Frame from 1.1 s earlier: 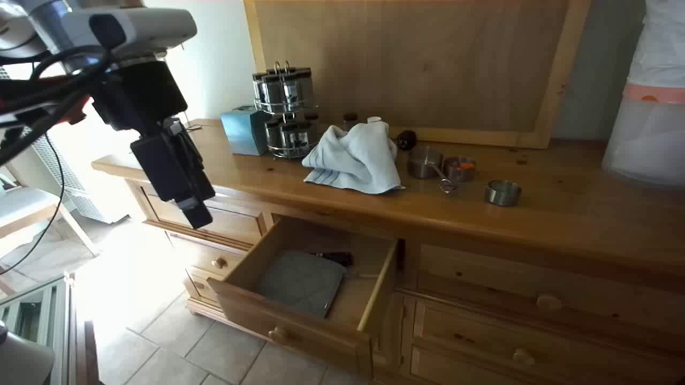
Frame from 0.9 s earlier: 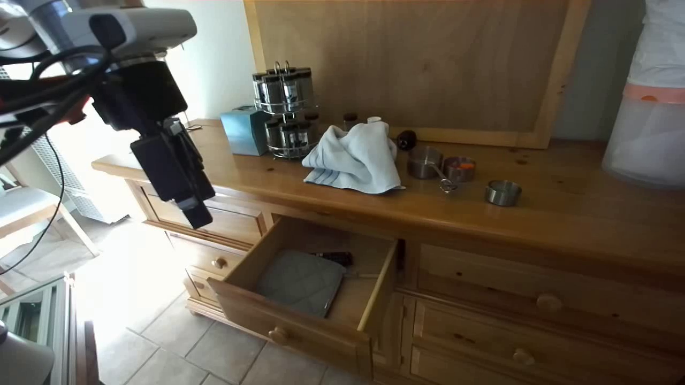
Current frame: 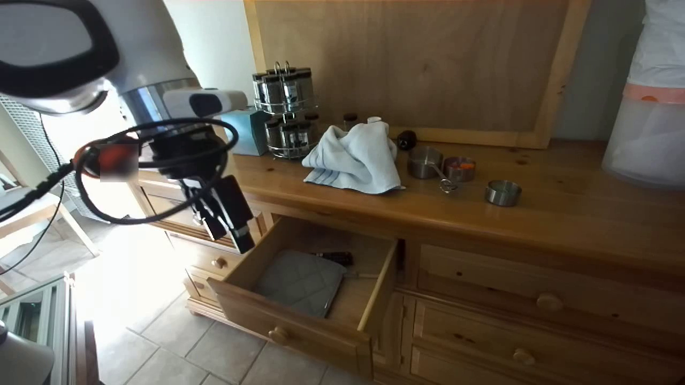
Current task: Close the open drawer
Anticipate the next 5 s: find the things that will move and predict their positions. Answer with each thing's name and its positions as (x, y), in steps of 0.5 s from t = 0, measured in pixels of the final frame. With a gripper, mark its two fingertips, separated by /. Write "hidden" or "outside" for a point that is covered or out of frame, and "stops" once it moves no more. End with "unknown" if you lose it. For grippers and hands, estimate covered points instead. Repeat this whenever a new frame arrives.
wooden drawer with round knob: (307, 289) (307, 289) (307, 289) (307, 289) (307, 289) (308, 288) (317, 276) (326, 264) (333, 254) (336, 249) (338, 246)
gray quilted pot holder: (300, 283) (300, 283) (300, 283) (300, 283) (300, 283) (300, 282) (310, 268) (320, 253) (332, 238) hidden hidden
dark-handled utensil: (334, 259) (334, 259) (334, 259) (334, 259) (334, 259) (334, 258) (342, 246) (349, 234) hidden hidden hidden
gripper: (245, 248)/(220, 236) (279, 283)/(243, 275) (288, 295)/(251, 287) (285, 300)/(248, 291) (278, 329)/(242, 314) (302, 333)/(265, 318) (311, 328)/(275, 316) (316, 288)/(281, 282) (329, 278)/(299, 265) (336, 274)/(308, 258) (335, 267)/(305, 254)

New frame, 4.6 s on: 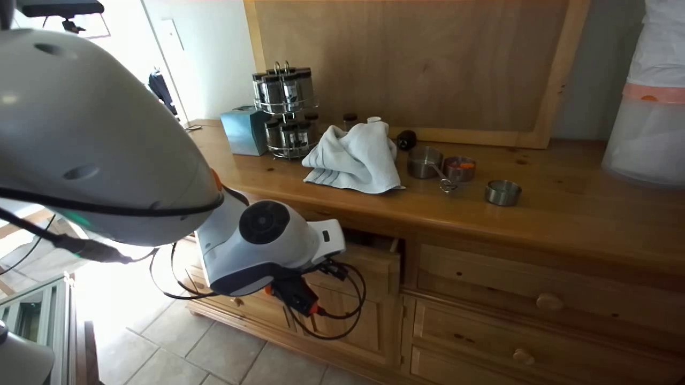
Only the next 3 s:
gripper: (336, 274)/(308, 258) (334, 263)/(305, 251) (339, 250)/(311, 240) (341, 253)/(313, 242) (337, 282)/(309, 265) (312, 294)/(283, 276) (300, 304)/(268, 290)

